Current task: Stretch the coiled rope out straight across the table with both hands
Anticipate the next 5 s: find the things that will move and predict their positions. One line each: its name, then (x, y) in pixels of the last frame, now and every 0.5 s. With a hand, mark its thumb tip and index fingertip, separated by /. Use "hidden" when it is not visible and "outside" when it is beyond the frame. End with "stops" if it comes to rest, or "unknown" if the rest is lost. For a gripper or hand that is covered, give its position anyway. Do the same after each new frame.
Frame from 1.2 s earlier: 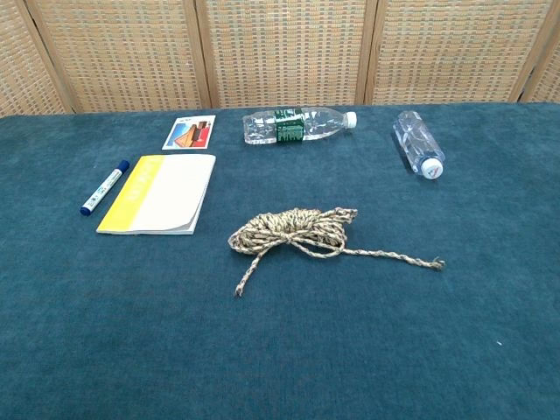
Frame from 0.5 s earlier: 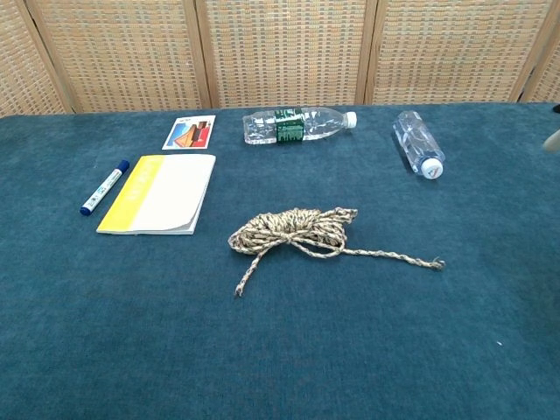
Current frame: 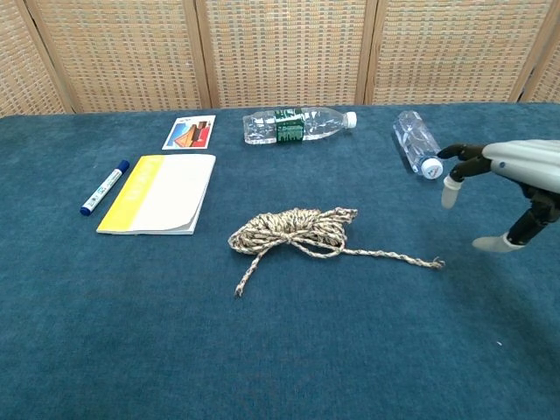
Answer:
left robot hand: outside outside outside outside outside outside (76, 271)/(131, 217) (173, 291)/(215, 263) (212, 286)/(241, 269) (229, 285)/(249, 274) (238, 288)/(251, 280)
right robot hand: (475, 243)/(447, 207) (422, 261)/(405, 237) (421, 271)/(409, 253) (418, 271)/(412, 261) (416, 266)/(411, 261) (415, 263)/(410, 259) (418, 261)/(413, 256) (421, 255)/(416, 251) stops

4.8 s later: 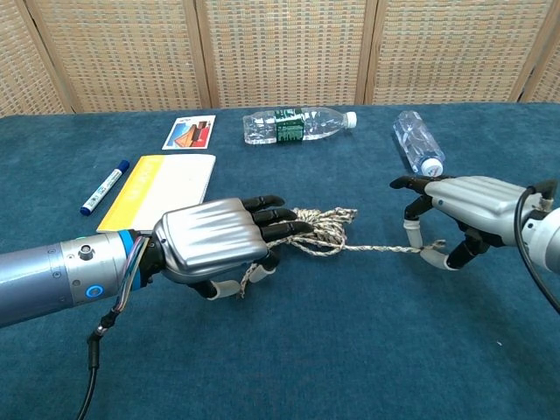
coiled beige braided rope: (299, 234) (299, 234) (299, 234) (300, 233) (296, 236) (275, 232) (257, 220) (276, 220) (287, 216) (284, 213) (287, 209)
left robot hand: (238, 287)/(252, 279) (237, 290)/(250, 283) (239, 291)/(247, 287) (236, 284)/(243, 279) (212, 252)/(218, 247) (161, 210)/(166, 205) (110, 184)/(115, 179) (83, 175)/(88, 170) (69, 170)/(74, 166) (65, 172)/(70, 167) (55, 180)/(89, 113)
right robot hand: (423, 253)/(417, 249) (423, 252)/(418, 248) (423, 251)/(418, 247) (424, 249)/(420, 244) (427, 241)/(423, 236) (455, 225)/(451, 221) (506, 213)/(502, 209) (534, 214)/(530, 209) (541, 213)/(537, 209) (549, 215)/(544, 210) (551, 218)/(522, 156)

